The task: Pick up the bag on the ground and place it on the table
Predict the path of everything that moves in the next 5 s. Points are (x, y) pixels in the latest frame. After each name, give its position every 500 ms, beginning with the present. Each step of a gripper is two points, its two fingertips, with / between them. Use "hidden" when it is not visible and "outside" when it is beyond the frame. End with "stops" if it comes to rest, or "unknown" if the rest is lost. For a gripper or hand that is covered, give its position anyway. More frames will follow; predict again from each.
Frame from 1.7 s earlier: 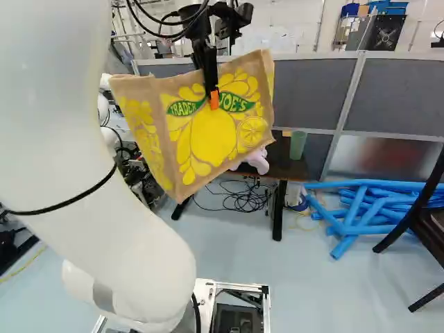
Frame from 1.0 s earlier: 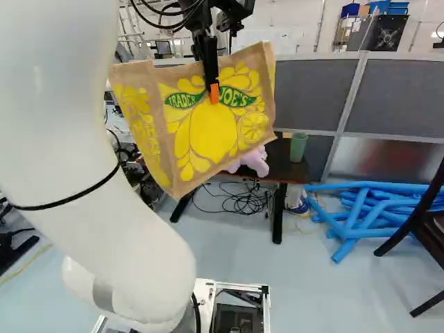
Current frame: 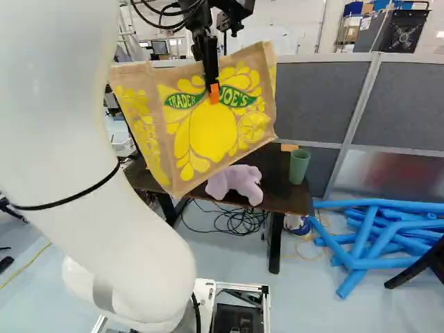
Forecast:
burlap tote bag with yellow lemon print: (197, 116) (197, 116) (198, 115) (201, 113) (205, 111) (210, 110) (219, 116) (220, 119) (222, 121) (224, 124) (228, 125)
robot's right gripper: (216, 104)/(217, 105) (216, 104)/(217, 105) (217, 103)/(217, 104) (217, 101)/(217, 101) (216, 98)/(217, 98) (220, 98)/(221, 99) (227, 105)/(228, 105) (228, 107)/(229, 108) (229, 109)/(229, 109) (228, 115)/(229, 116) (232, 119)/(233, 120)

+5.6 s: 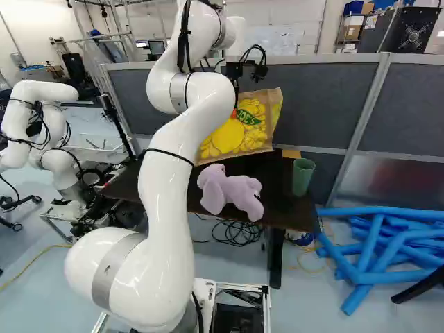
burlap tote bag with yellow lemon print: (233, 126) (237, 125) (239, 125) (240, 128) (241, 134) (242, 139) (244, 142) stops
robot's right gripper: (234, 120)/(234, 120) (235, 120)/(235, 120) (237, 120)/(237, 120) (239, 124)/(239, 125) (239, 130)/(239, 130) (239, 136)/(239, 137) (240, 138)/(239, 138) (241, 133)/(237, 139) (241, 126)/(236, 134) (240, 121)/(235, 128) (240, 115)/(233, 121)

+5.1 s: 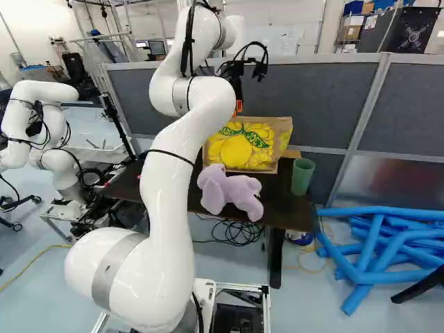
burlap tote bag with yellow lemon print: (246, 144) (246, 144) (246, 143) (247, 138) (249, 132) (249, 127) (250, 124) stops

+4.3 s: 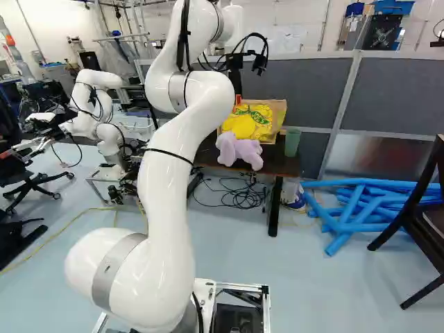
robot's right gripper: (239, 108)/(233, 114) (238, 108)/(233, 115) (236, 108)/(234, 117) (233, 109)/(235, 121) (228, 111)/(236, 125) (222, 114)/(235, 130) (216, 120)/(234, 135) (209, 129)/(231, 141) (202, 138)/(229, 146) (198, 146)/(226, 151) (194, 153)/(224, 155)

